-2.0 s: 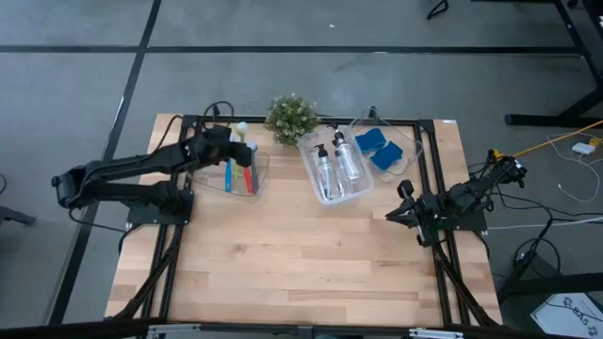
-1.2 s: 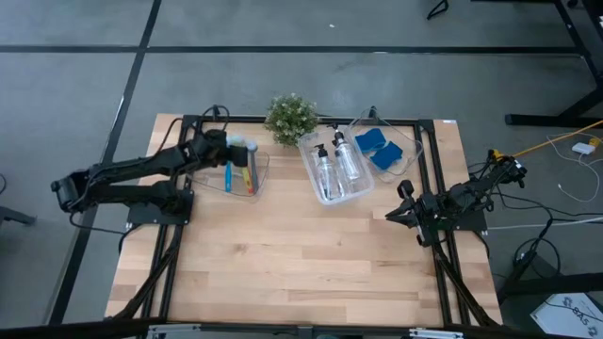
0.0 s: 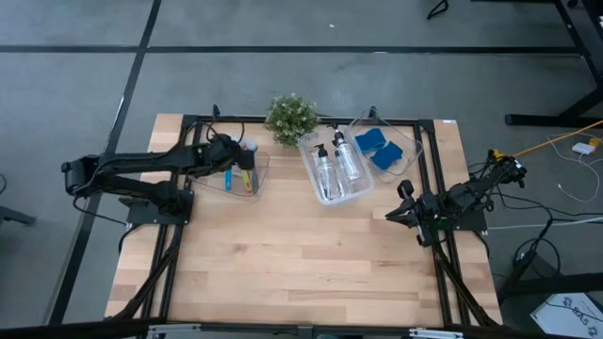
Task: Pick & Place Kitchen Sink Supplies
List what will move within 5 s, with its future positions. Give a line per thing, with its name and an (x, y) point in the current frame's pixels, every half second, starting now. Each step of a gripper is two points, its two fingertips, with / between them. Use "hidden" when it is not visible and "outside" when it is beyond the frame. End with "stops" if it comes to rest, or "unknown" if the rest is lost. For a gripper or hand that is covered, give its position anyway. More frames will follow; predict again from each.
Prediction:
robot's left gripper: (234, 154)/(245, 155) (226, 158)/(238, 159) (225, 156)/(237, 157) (241, 161)/(250, 162) (254, 157)/(261, 160) (262, 161)/(268, 164) (268, 174)/(274, 182) (262, 193)/(267, 202) (251, 193)/(252, 203) (241, 190)/(241, 200) (236, 189)/(235, 198)

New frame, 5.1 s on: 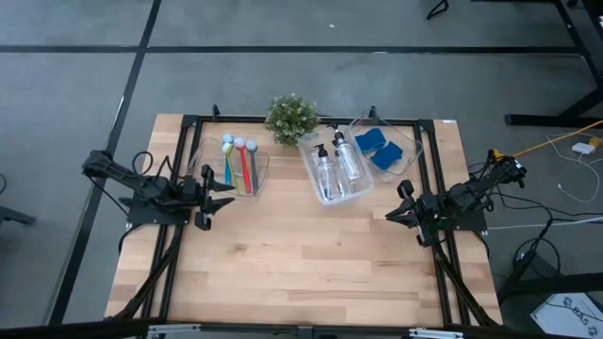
robot's left gripper: (235, 188)/(235, 198) (235, 189)/(235, 199) (237, 190)/(237, 199) (240, 182)/(240, 188) (241, 185)/(241, 185) stops

